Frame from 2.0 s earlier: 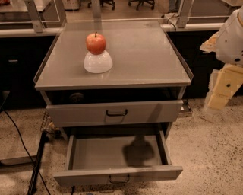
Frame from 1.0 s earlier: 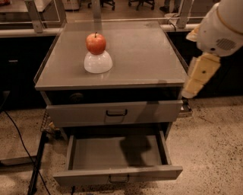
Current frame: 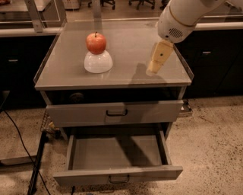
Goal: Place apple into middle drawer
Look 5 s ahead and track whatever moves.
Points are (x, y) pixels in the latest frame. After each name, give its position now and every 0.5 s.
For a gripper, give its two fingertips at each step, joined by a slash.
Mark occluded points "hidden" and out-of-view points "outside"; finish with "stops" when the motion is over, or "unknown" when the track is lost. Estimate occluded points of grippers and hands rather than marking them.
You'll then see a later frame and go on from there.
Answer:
robot gripper with yellow fingers: (150, 74)/(156, 26) (141, 73)/(148, 28) (139, 72)/(147, 28) (131, 68)/(141, 27) (123, 62)/(133, 24) (114, 59)/(124, 23) (105, 57)/(115, 24) (100, 57)/(110, 25) (95, 57)/(105, 26) (91, 56)/(101, 27) (89, 57)/(98, 30)

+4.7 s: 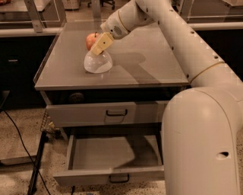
red apple: (96, 43) (96, 43) (96, 43) (96, 43) (99, 42) (104, 41) (109, 40) (113, 51) (120, 71) (122, 97) (120, 111)
robot gripper with yellow fingers: (90, 56)/(100, 27) (88, 57)/(96, 32) (88, 56)/(94, 34) (89, 53)/(93, 35) (92, 53)/(97, 35) (98, 54)/(103, 33) (103, 55)/(108, 32) (106, 66)/(112, 41) (111, 86)/(118, 61) (112, 112)/(120, 86) (111, 125)/(117, 100)

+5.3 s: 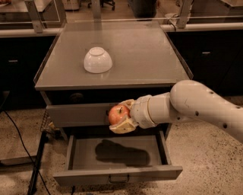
red apple: (120, 116) (118, 126) (117, 135) (116, 140) (115, 142) (115, 143) (114, 145) (113, 145) (112, 145) (111, 146) (110, 148)
robot gripper with yellow fingers: (111, 129)/(117, 105) (111, 139)/(116, 116) (110, 147)/(115, 126) (109, 152)/(114, 131) (109, 153)/(114, 133) (108, 153)/(113, 135) (108, 154)/(113, 137) (107, 154)/(112, 137) (106, 155)/(110, 137) (106, 156)/(109, 138) (105, 157)/(108, 140)

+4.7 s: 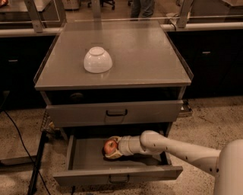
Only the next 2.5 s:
robot gripper with yellow fingers: (106, 156)/(109, 139) (105, 158)/(108, 140) (105, 158)/(108, 141) (105, 158)/(108, 141) (107, 163)/(110, 137) (109, 167)/(112, 133)

